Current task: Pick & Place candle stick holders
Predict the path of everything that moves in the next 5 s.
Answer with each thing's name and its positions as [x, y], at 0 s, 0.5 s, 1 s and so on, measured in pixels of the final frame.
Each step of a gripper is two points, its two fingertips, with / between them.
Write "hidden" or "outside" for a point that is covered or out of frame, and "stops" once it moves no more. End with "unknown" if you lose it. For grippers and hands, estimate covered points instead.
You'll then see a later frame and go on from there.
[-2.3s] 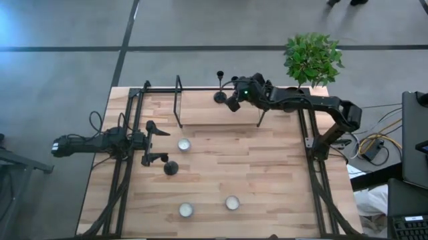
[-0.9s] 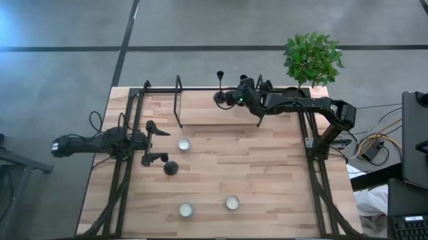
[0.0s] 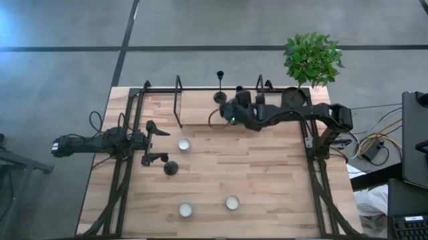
black candlestick holder: [238, 100] [234, 108] [230, 115] [233, 106] [234, 101] [238, 97] [240, 93] [239, 89] stops
robot's right gripper: [237, 96]/[237, 96] [231, 116]/[231, 116] [227, 110]/[227, 110] [231, 100]/[231, 100] [235, 97]/[235, 97] [236, 94]/[236, 94] [239, 95]/[239, 95] [239, 88]/[239, 88] [236, 82]/[236, 82] [239, 83]/[239, 83] [239, 86]/[239, 86]

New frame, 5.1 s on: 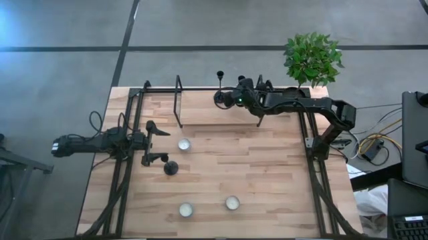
black candlestick holder: [239, 90] [236, 95] [235, 99] [237, 103] [238, 107] [236, 107] [232, 107] [232, 106] [232, 103] [231, 99] [233, 97]
robot's right gripper: [238, 87]/[238, 87] [235, 94]/[235, 94] [236, 97]/[236, 97] [234, 100]/[234, 100] [238, 104]/[238, 104] [236, 104]/[236, 104] [231, 105]/[231, 105] [225, 104]/[225, 104] [223, 103]/[223, 103] [229, 96]/[229, 96] [233, 94]/[233, 94]

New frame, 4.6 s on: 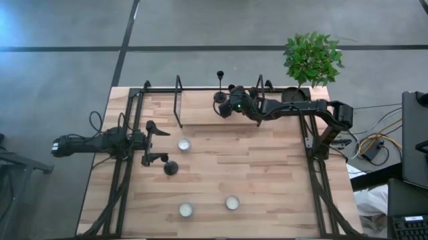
robot's right gripper: [230, 95]/[230, 95] [233, 93]/[233, 93] [233, 94]/[233, 94] [233, 94]/[233, 94] [233, 94]/[233, 94] [232, 95]/[234, 94] [230, 96]/[236, 92] [229, 97]/[236, 93] [233, 101]/[240, 97] [236, 116]/[242, 112] [249, 139]/[250, 138]

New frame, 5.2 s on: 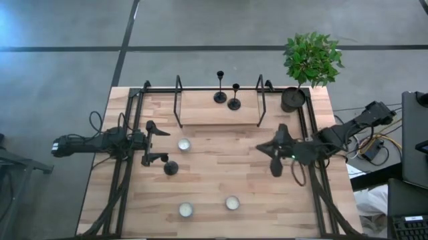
robot's right gripper: [257, 147]/[257, 147] [267, 162]/[267, 162] [263, 166]/[263, 166] [263, 156]/[263, 156] [266, 146]/[266, 146] [271, 132]/[271, 132] stops

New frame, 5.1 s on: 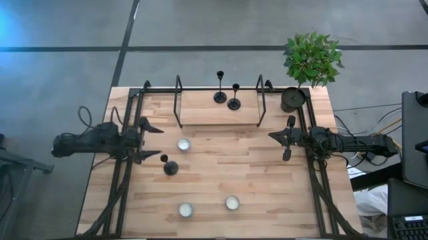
robot's left gripper: [165, 133]/[162, 151] [158, 137]/[150, 150] [158, 144]/[148, 154] [155, 145]/[151, 154] [157, 157]/[154, 166] [166, 152]/[165, 160] [167, 157]/[165, 165] [170, 159]/[167, 168] [171, 158]/[168, 167] [171, 161]/[169, 165] [171, 162]/[171, 162]

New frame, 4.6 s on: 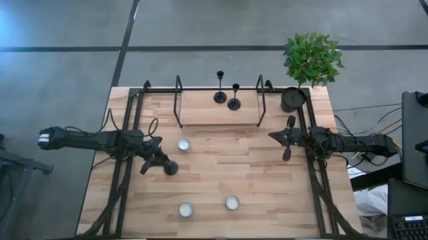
black candlestick holder: [169, 165] [169, 167] [176, 155] [182, 129] [201, 119] [205, 113] [209, 107] [208, 105] [207, 101] stops
robot's left gripper: [171, 162]/[170, 165] [171, 162]/[171, 162] [175, 149]/[175, 149] [182, 123]/[182, 123] [200, 111]/[200, 111] [211, 99]/[211, 99] [208, 99]/[208, 99] [209, 99]/[209, 99] [207, 95]/[207, 95] stops

